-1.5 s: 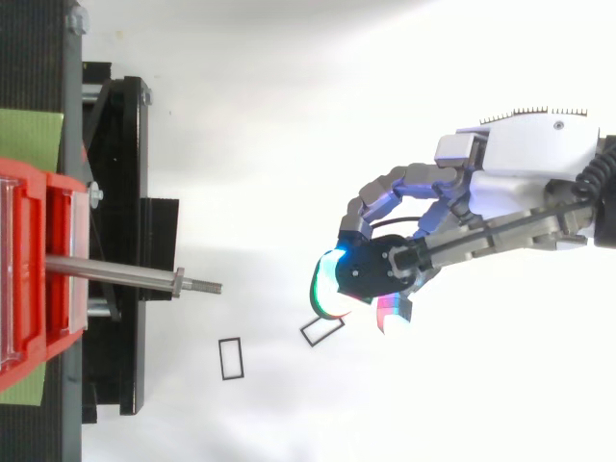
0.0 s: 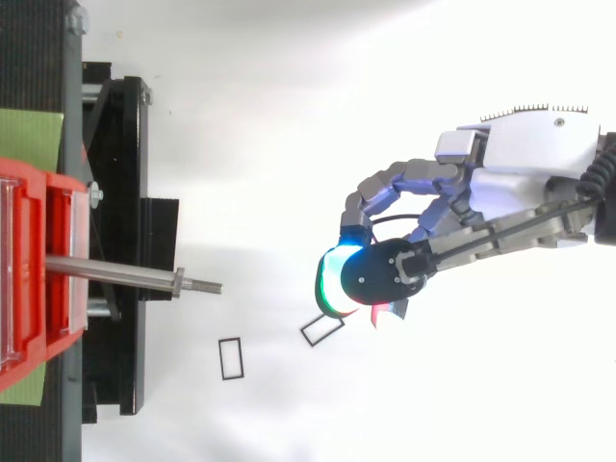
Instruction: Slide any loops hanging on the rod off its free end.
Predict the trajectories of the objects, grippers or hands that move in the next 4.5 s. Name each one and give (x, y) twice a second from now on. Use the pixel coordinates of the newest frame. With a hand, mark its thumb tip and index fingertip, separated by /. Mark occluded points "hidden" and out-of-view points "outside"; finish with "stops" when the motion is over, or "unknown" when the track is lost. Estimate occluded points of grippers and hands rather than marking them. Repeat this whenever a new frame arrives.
robot hand with glowing fingertips: (338, 310)/(344, 283) (340, 308)/(348, 283) (329, 311)/(341, 285) (299, 321)/(319, 291) (282, 326)/(307, 294) stops

